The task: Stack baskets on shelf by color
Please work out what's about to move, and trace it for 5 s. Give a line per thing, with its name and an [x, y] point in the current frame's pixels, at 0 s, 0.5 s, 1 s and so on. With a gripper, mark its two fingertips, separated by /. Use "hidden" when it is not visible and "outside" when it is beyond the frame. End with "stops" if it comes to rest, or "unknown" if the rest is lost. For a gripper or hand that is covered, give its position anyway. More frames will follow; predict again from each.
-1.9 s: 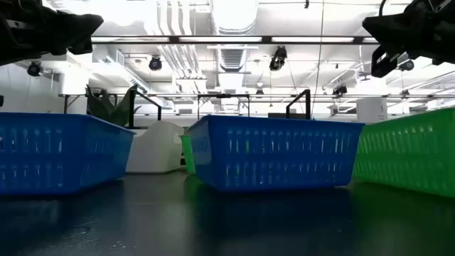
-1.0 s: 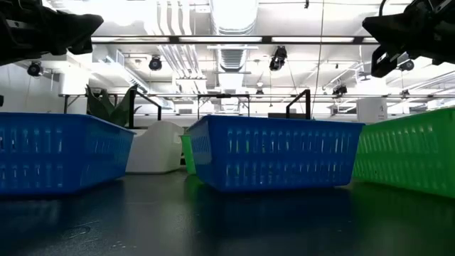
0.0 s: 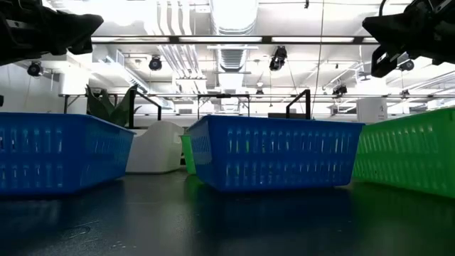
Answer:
green slotted basket: [217, 154] [217, 154] [217, 154] [217, 154] [217, 154] [217, 154] [217, 154] [217, 154] [218, 138] [220, 122] [216, 81]
left gripper: [103, 20]/[101, 18] [103, 20]/[101, 18] [90, 26]/[86, 27] [81, 28]/[76, 31] [84, 32]/[78, 36] [88, 36]/[82, 40] stops
right gripper: [362, 24]/[365, 19] [362, 23]/[365, 19] [355, 25]/[358, 20] [347, 20]/[350, 14] [288, 11]/[291, 4] [235, 11]/[238, 7] [223, 61]/[221, 55] [212, 112]/[204, 102] [212, 107]/[205, 100] [211, 102]/[206, 98] [208, 58]/[205, 54]

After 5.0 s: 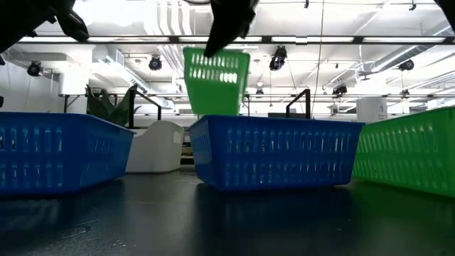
green slotted basket: [216, 81] [198, 92] [199, 124] [196, 129] [193, 133] [189, 136] [183, 136] [182, 136] [180, 134] stops
right gripper: [208, 58]/[205, 54] [194, 77]/[191, 73] [191, 119]/[188, 117] [205, 124]/[202, 121] [219, 129]/[216, 126] [227, 132]/[224, 129] [209, 130]/[206, 126] [210, 119]/[208, 116] [205, 128]/[203, 125] [206, 131]/[203, 128] [206, 126]/[203, 123]

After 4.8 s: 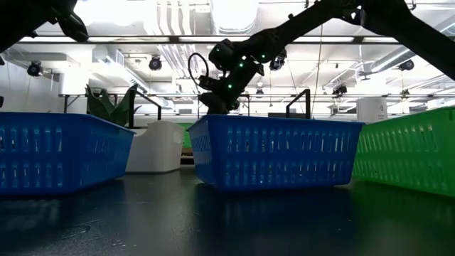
white basket with handles: hidden hidden hidden hidden hidden hidden hidden hidden [274, 121] [252, 86] [240, 85]
right gripper: [208, 132]/[205, 129] [204, 117]/[201, 113] [201, 102]/[198, 98] [212, 90]/[209, 87] [256, 98]/[248, 97] [276, 124]/[264, 123] [280, 144]/[271, 142] [277, 145]/[272, 142] [267, 111]/[263, 108] [251, 72]/[248, 69] [248, 72]/[245, 69]

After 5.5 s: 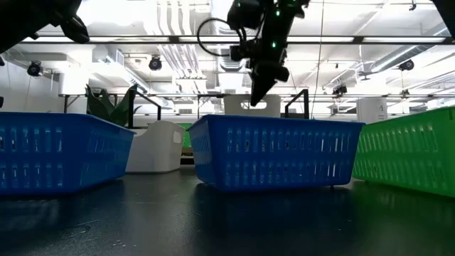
white basket with handles: [252, 116] [262, 124] [267, 128] [268, 129] stops
left gripper: [90, 40]/[84, 43] [90, 40]/[84, 43] [90, 40]/[84, 43] [90, 40]/[84, 44] [90, 40]/[84, 44] [94, 42]/[87, 46] [100, 44]/[93, 47] [103, 43]/[96, 47] [102, 40]/[95, 44] [99, 37]/[93, 41] [97, 34]/[91, 38]
right gripper: [254, 107]/[251, 104] [264, 116]/[261, 113] [269, 118]/[266, 115] [267, 100]/[264, 96] [264, 76]/[261, 73] [269, 57]/[266, 53] [274, 55]/[272, 50] [260, 67]/[258, 63] [233, 78]/[229, 73] [211, 98]/[205, 92] [189, 118]/[180, 112]

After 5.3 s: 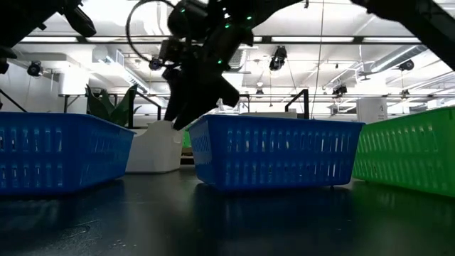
white basket with handles: [142, 147] [140, 145] [149, 121] [179, 92] [220, 95] [261, 98] [270, 107] [271, 111] [271, 110] [271, 115] [271, 120]
right gripper: [176, 130]/[166, 123] [170, 142]/[164, 135] [173, 112]/[170, 108] [194, 74]/[190, 71] [224, 80]/[221, 77] [255, 86]/[253, 83] [263, 96]/[261, 94] [264, 101]/[262, 98] [264, 100]/[262, 98] [265, 100]/[263, 97] [267, 90]/[265, 86]

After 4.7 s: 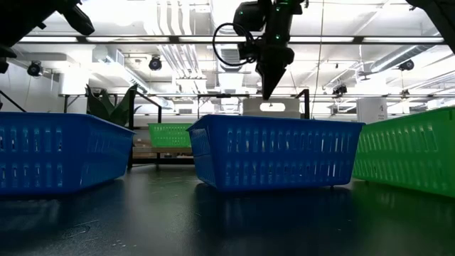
blue slotted basket: [51, 153] [51, 153] [51, 153] [51, 153] [51, 153] [51, 153] [51, 153] [52, 152] [54, 145] [82, 109] [122, 59]
left gripper: [95, 31]/[88, 35] [94, 31]/[87, 35] [101, 29]/[95, 33] [128, 32]/[122, 36] outside outside [17, 46]/[0, 34] [29, 93]/[0, 78] [14, 116]/[0, 108] [45, 89]/[40, 86] [105, 28]/[101, 25]
right gripper: [267, 100]/[264, 97] [268, 82]/[266, 79] [254, 39]/[252, 35] [272, 31]/[272, 27] [289, 20]/[290, 15] [301, 9]/[302, 4] [301, 9]/[302, 4] [301, 10]/[302, 5] stops

